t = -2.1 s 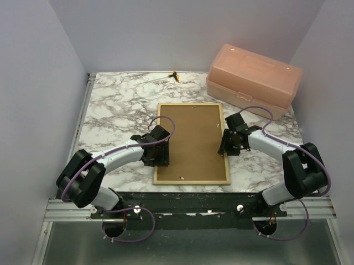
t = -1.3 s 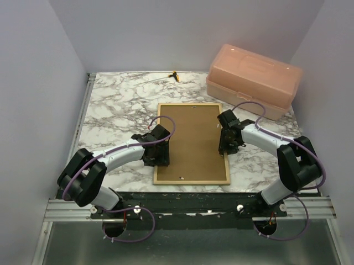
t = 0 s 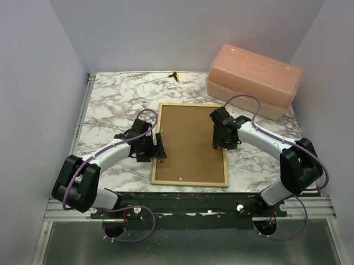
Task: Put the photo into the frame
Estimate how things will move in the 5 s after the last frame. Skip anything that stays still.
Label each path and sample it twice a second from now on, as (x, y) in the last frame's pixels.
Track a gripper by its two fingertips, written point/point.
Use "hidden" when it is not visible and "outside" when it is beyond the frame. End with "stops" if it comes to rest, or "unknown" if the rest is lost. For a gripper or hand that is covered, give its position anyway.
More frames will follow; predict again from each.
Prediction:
robot's left gripper: (151, 160)/(166, 156) (148, 158)/(163, 154) (149, 157)/(163, 154) (149, 157)/(163, 154) (149, 157)/(163, 154) (145, 158)/(159, 155) (145, 158)/(159, 155) (144, 158)/(158, 155) (141, 156)/(156, 153) (151, 158)/(165, 156) (155, 160)/(167, 158)
robot's right gripper: (216, 148)/(228, 149) (216, 139)/(230, 142) (213, 129)/(225, 131) (222, 128)/(223, 128) (217, 126)/(229, 128) (218, 125)/(229, 127) (223, 124)/(223, 124) (220, 124)/(226, 124) (215, 122)/(228, 125) (214, 142)/(226, 146) (214, 142)/(225, 146)

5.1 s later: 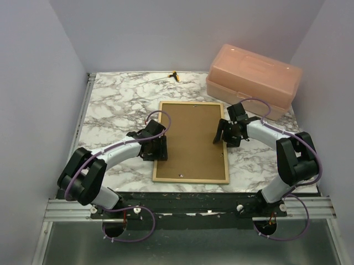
robot's left gripper: (155, 159)/(166, 158) (155, 159)/(163, 158) (152, 161)/(161, 160) (147, 163)/(158, 162) (146, 165)/(156, 164) (147, 163)/(158, 162) (150, 160)/(159, 159) (149, 155)/(160, 153) (151, 158)/(161, 156) (153, 157)/(155, 157) (151, 157)/(156, 157)
robot's right gripper: (214, 142)/(225, 146) (214, 142)/(225, 146) (213, 142)/(225, 146) (213, 142)/(224, 146) (221, 146)/(222, 146) stops

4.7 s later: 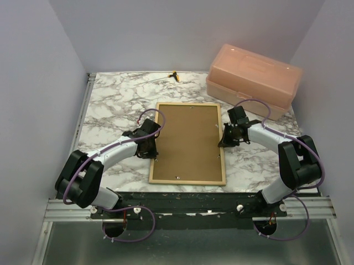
robot's left gripper: (153, 157)/(155, 157) (149, 159)/(158, 157) (150, 160)/(159, 159) (153, 153)/(162, 152) (152, 155)/(158, 154) (152, 154)/(156, 154) (152, 155)/(157, 155) (152, 155)/(157, 155) (152, 156)/(156, 156) (149, 157)/(165, 157) (152, 135)/(170, 133)
robot's right gripper: (222, 145)/(222, 146) (222, 145)/(222, 146) (222, 146)/(222, 146) (224, 155)/(224, 156) stops

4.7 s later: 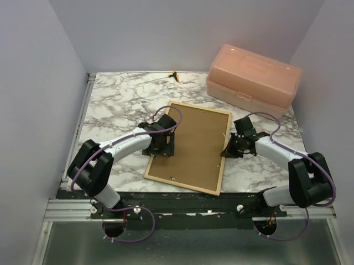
robot's left gripper: (151, 155)/(169, 155) (155, 128)/(172, 126) (155, 141)/(172, 139) (156, 153)/(174, 152) (151, 139)/(167, 137) (155, 135)/(164, 135) (158, 135)/(159, 135) (154, 134)/(161, 134) (152, 134)/(162, 134) (157, 135)/(160, 135) (158, 136)/(159, 136)

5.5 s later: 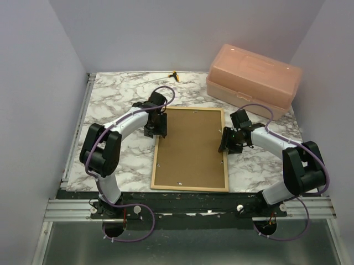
robot's left gripper: (153, 137)/(164, 136) (151, 137)/(161, 135) (151, 134)/(160, 132) (153, 133)/(161, 131) (156, 136)/(165, 135) (156, 136)/(161, 136) (153, 136)/(161, 135) (149, 136)/(159, 133) (151, 132)/(160, 130) (148, 134)/(157, 131) (149, 133)/(155, 132)
robot's right gripper: (219, 150)/(228, 152) (213, 135)/(227, 138) (187, 132)/(192, 132) (176, 130)/(178, 130) (173, 133)/(174, 133) (172, 133)/(173, 133) (170, 134)/(171, 135) (161, 134)/(161, 134) stops

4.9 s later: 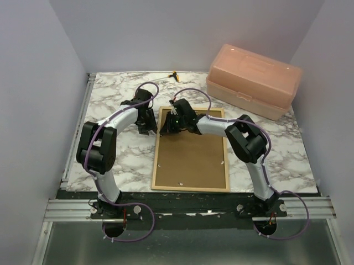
robot's left gripper: (149, 134)/(155, 132) (151, 136)/(157, 134) (152, 136)/(157, 134) (153, 136)/(158, 135) (153, 136)/(158, 135) (153, 136)/(158, 135) (152, 137)/(160, 135) (155, 137)/(161, 137) stops
robot's right gripper: (161, 133)/(161, 133) (161, 136)/(162, 136) (162, 136)/(163, 136) (163, 135)/(163, 135) (166, 135)/(166, 135) (162, 136)/(162, 136) (163, 136)/(163, 136) (168, 136)/(168, 136) stops

